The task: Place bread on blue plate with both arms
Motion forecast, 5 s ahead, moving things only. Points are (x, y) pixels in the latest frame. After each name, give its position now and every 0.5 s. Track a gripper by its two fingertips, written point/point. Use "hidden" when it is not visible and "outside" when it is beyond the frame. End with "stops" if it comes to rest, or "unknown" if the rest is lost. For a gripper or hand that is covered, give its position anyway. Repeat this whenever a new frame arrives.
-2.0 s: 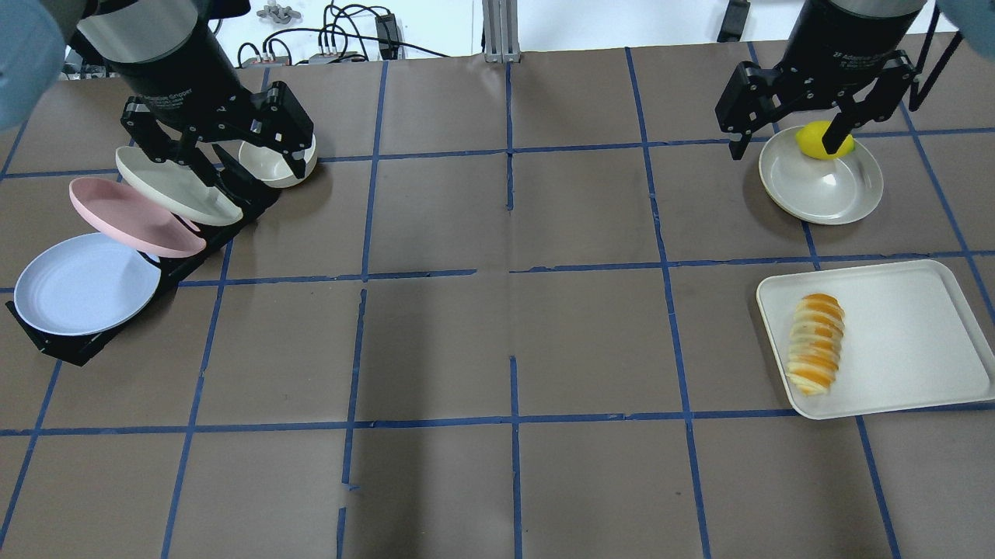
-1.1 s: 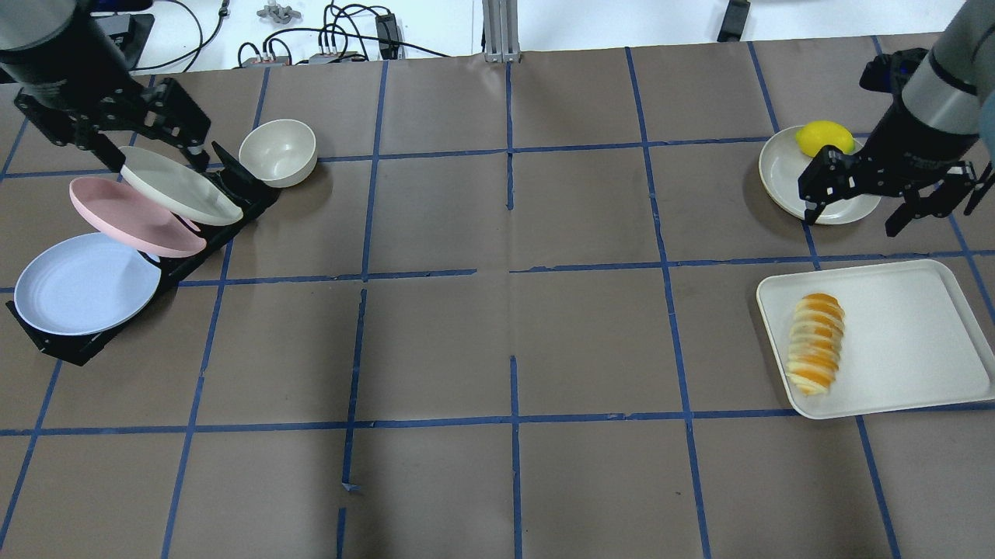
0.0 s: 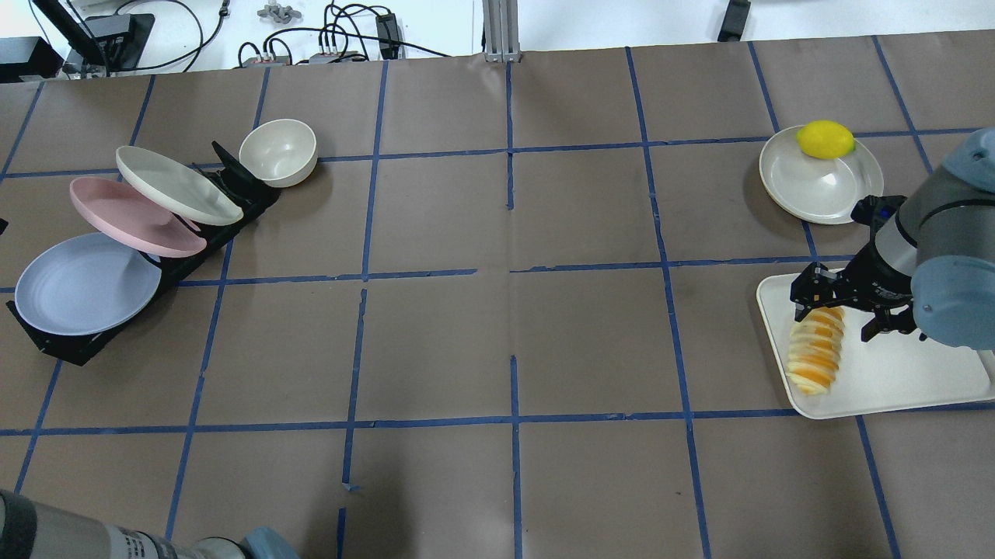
striped bread roll: (815, 343) (815, 343) (814, 343) (813, 345) (813, 345) (829, 339) (863, 322) (916, 285) (954, 246) (834, 195) (751, 182)
blue plate: (87, 284) (87, 284) (87, 284) (87, 284) (87, 284) (84, 284) (69, 282) (33, 273) (3, 261) (73, 216) (237, 205)
robot's left gripper: outside/(2, 229) outside (29, 250)/(55, 250) (45, 259)/(69, 260) (46, 268)/(68, 269) (57, 270)/(63, 270) (40, 257)/(42, 257) outside outside (18, 177)/(21, 177) (194, 171)/(199, 170)
robot's right gripper: (800, 315)/(862, 334) (802, 318)/(857, 337) (791, 325)/(843, 343) (804, 332)/(822, 338) (811, 332)/(818, 334) (827, 322)/(833, 324) (865, 310)/(872, 312) (948, 278)/(958, 280) (952, 230)/(962, 231) (820, 171)/(829, 172) (742, 157)/(751, 158)

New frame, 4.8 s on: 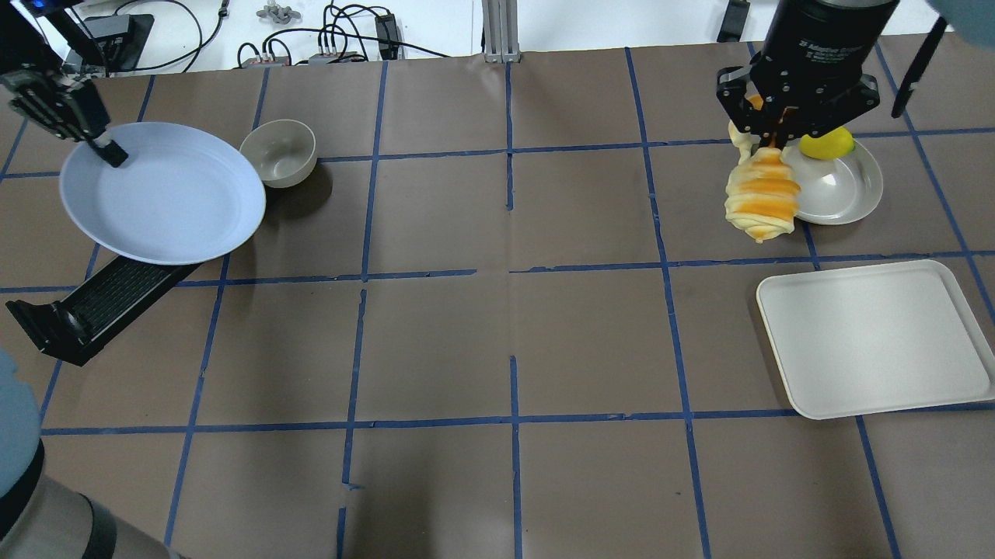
striped bread roll: (760, 182) (739, 183) (722, 188) (713, 194) (707, 198) (694, 202) (641, 206) (576, 238) (542, 248) (518, 254) (513, 259)
blue plate: (163, 193) (326, 220) (435, 255) (494, 269) (511, 262) stops
robot's left gripper: (117, 163)/(121, 163) (282, 193)/(287, 193) (402, 236)/(407, 236) (451, 247)/(456, 247) (466, 239)/(472, 239) (444, 213)/(486, 209) (369, 193)/(427, 191) (279, 188)/(350, 192) (250, 171)/(325, 176) stops
robot's right gripper: (759, 159)/(768, 159) (733, 159)/(742, 160) (713, 164)/(722, 164) (707, 173)/(716, 173) (704, 173)/(712, 173) (701, 173)/(709, 174) (637, 183)/(644, 183) (572, 212)/(579, 212) (534, 239)/(540, 238) (509, 230)/(515, 230) (506, 238)/(511, 237)

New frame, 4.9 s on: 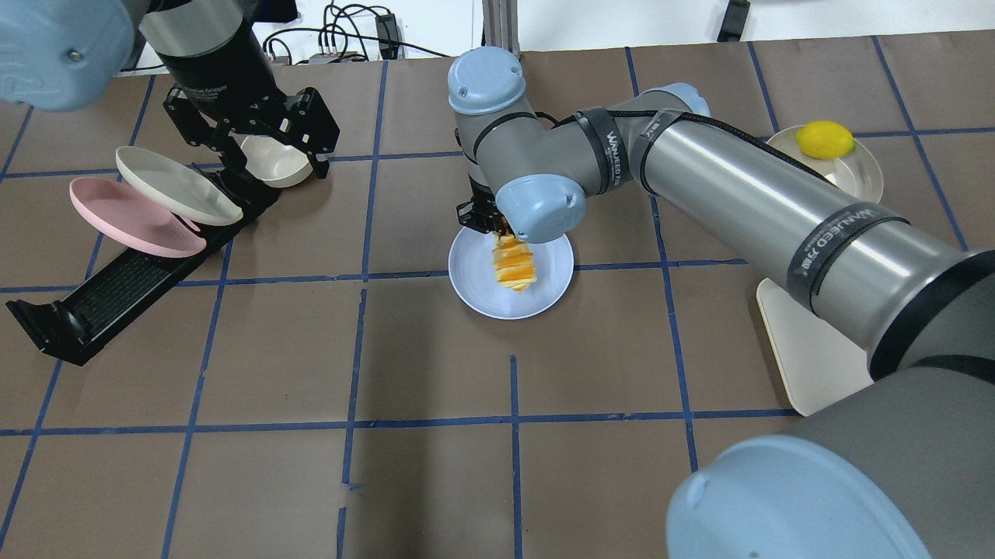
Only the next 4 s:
robot's left gripper: (247, 168)/(322, 172) (247, 167)/(323, 170) (244, 159)/(320, 163) (250, 157)/(327, 162) (251, 153)/(329, 158) (253, 150)/(330, 156) (257, 146)/(334, 152) (253, 141)/(331, 147) (255, 149)/(332, 155)
robot's right gripper: (506, 236)/(511, 235) (507, 245)/(513, 244) (489, 249)/(528, 241) (484, 244)/(539, 232) (526, 196)/(587, 189) (646, 141)/(718, 143) (691, 131)/(773, 135) (698, 141)/(785, 145) (698, 144)/(785, 148)

